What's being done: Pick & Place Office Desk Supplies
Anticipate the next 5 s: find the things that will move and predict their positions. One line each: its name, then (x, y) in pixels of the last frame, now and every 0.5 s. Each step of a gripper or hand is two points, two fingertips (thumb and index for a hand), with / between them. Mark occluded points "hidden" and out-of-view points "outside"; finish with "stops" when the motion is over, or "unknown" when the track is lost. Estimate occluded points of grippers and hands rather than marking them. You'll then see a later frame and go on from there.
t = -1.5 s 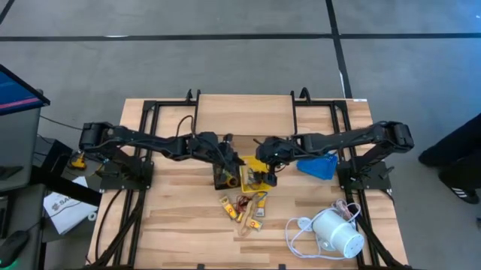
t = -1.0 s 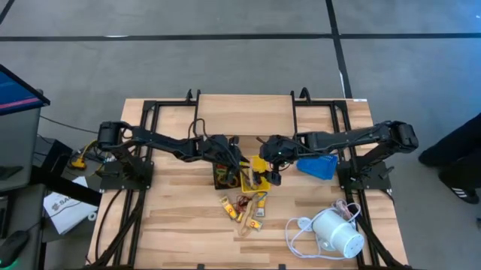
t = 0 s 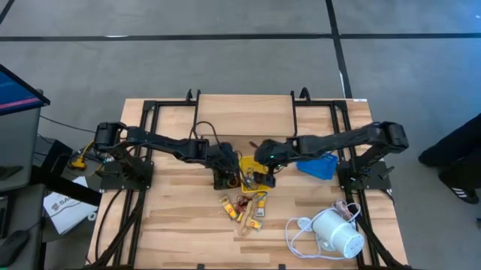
black mesh basket: (226, 171) (223, 171) (221, 171) (218, 171) (215, 171) (214, 171) (214, 172) (213, 172) (213, 172) (212, 172) (209, 172)
yellow plastic basket: (255, 174) (257, 173) (259, 173) (261, 173) (263, 173) (263, 173) (263, 173) (263, 173) (265, 173) (268, 173) (273, 176)
robot's left gripper: (236, 167)/(235, 176) (224, 168)/(224, 175) (215, 172)/(216, 178) (212, 169)/(212, 175) (208, 169)/(208, 176) (213, 168)/(213, 175) (224, 163)/(224, 170) (220, 164)/(220, 171) (212, 166)/(212, 173) (206, 168)/(206, 175) (201, 170)/(202, 177)
robot's right gripper: (255, 177)/(257, 160) (258, 178)/(261, 162) (262, 179)/(265, 163) (267, 180)/(270, 164) (272, 180)/(275, 163) (263, 174)/(266, 156) (259, 170)/(262, 153) (261, 173)/(264, 157) (267, 176)/(270, 159) (272, 180)/(274, 163) (277, 184)/(279, 167)

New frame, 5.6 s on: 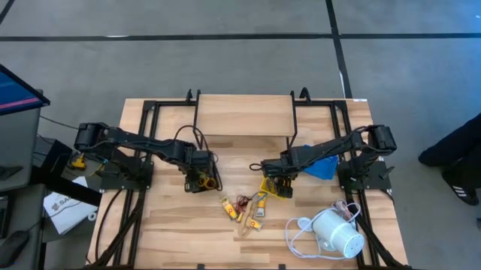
red rubber band: (243, 201) (243, 201) (243, 201) (243, 201) hidden (245, 195) (248, 190) (252, 184) (258, 179) (271, 177) (274, 174)
robot's left gripper: (197, 172)/(198, 179) (219, 185)/(217, 191) (239, 187)/(237, 195) (242, 196)/(238, 206) (238, 204)/(238, 205) (244, 192)/(244, 193) (250, 174)/(250, 174) (254, 169)/(254, 169) (252, 165)/(249, 174) (232, 154)/(231, 167) (230, 174)/(228, 185)
robot's right gripper: (282, 188)/(284, 171) (263, 183)/(263, 164) (265, 175)/(265, 155) (266, 177)/(266, 157) (267, 177)/(266, 157) (267, 172)/(269, 152) (260, 176)/(259, 155) (255, 184)/(251, 164) (253, 175)/(253, 174) (272, 167)/(272, 166) (278, 182)/(279, 169)

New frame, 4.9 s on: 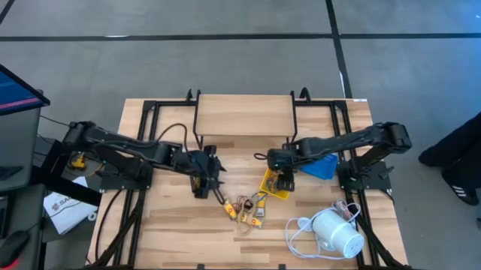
small black clip: (248, 204) (248, 204) (248, 204) (248, 204) (247, 205) (248, 205) (248, 205) (247, 205) (252, 191) (255, 184) (256, 178)
tan rubber bands: (244, 221) (244, 221) (244, 221) (244, 221) (244, 221) (244, 221) (244, 220) (245, 220) (249, 202) (254, 192) (253, 183)
robot's left gripper: (226, 171)/(225, 181) (244, 189)/(242, 199) (245, 196)/(244, 205) (246, 201)/(246, 209) (247, 205)/(247, 206) (248, 195)/(248, 199) (245, 194)/(246, 203) (247, 202)/(248, 206) (253, 187)/(253, 187) (257, 181)/(257, 181) (260, 177)/(260, 178)
robot's right gripper: (280, 178)/(280, 168) (273, 189)/(272, 169) (275, 189)/(274, 168) (274, 189)/(274, 169) (274, 189)/(273, 169) (274, 189)/(274, 169) (274, 189)/(274, 169) (275, 189)/(274, 169) (274, 189)/(273, 169) (268, 189)/(267, 168) (265, 187)/(264, 165)

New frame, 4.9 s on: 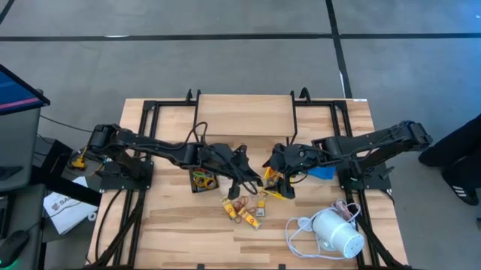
small black clip: (259, 182) (241, 160) (235, 152) (234, 155) (232, 156) (232, 157) (232, 157) (232, 156) (231, 156) (231, 156) hidden
tan rubber bands: (257, 187) (239, 166) (234, 154) (233, 157) (232, 156) (233, 157) (233, 157) (234, 157) (235, 158) (236, 159) (242, 163)
robot's left gripper: (261, 179)/(261, 179) (241, 157)/(241, 157) (235, 150)/(234, 150) (232, 154)/(232, 154) stops
robot's right gripper: (264, 189)/(263, 167) (261, 180)/(261, 157) (250, 164)/(255, 141) (245, 159)/(248, 136) (240, 163)/(240, 142) (238, 163)/(237, 142) (231, 161)/(230, 142) (231, 153)/(233, 140) (232, 149)/(232, 149) (233, 151)/(233, 151) (235, 152)/(235, 152)

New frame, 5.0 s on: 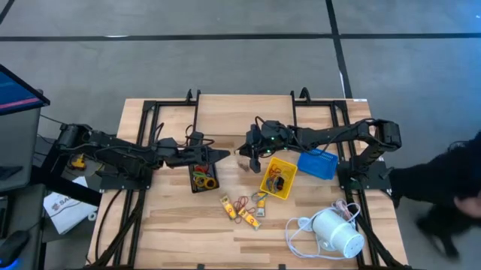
tan rubber bands: (242, 163) (244, 164) (268, 176) (270, 180) (272, 183) hidden hidden hidden hidden hidden hidden
robot's left gripper: (231, 153)/(230, 153) (231, 154)/(230, 154) (231, 158)/(231, 163) (228, 159)/(229, 166) (228, 163)/(228, 169) (239, 188)/(238, 196) (256, 196)/(254, 204) (258, 199)/(257, 201) (250, 192)/(250, 194) (258, 192)/(257, 203) (259, 201)/(259, 202)
robot's right gripper: (235, 152)/(235, 152) (238, 157)/(238, 157) (262, 162)/(262, 162) (279, 163)/(279, 163) (278, 176)/(282, 167) (260, 192)/(260, 178) (263, 192)/(264, 177) (263, 191)/(264, 176) (263, 174)/(267, 159) stops

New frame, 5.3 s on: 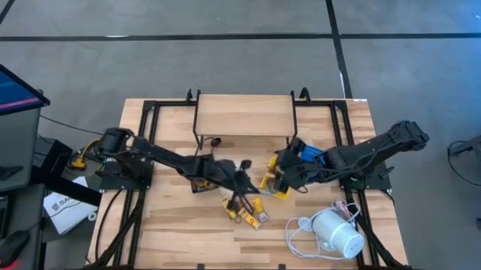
blue rubber band: (264, 192) (267, 188) (270, 185) hidden hidden hidden hidden hidden hidden hidden hidden
human hand: outside outside (451, 130)/(446, 126) (461, 75)/(454, 70) (477, 41)/(472, 36) outside outside outside outside outside outside
robot's left gripper: (261, 192)/(261, 192) (271, 174)/(271, 176) (274, 172)/(270, 185) (228, 175)/(226, 187) (213, 196)/(212, 206) (224, 200)/(219, 207) (230, 200)/(223, 205) (234, 200)/(224, 207) (234, 203)/(225, 209) (235, 203)/(228, 208) (235, 202)/(229, 206)
robot's right gripper: (268, 166)/(274, 152) (278, 158)/(286, 145) (279, 161)/(287, 147) (262, 182)/(265, 168) (255, 202)/(258, 189) stops

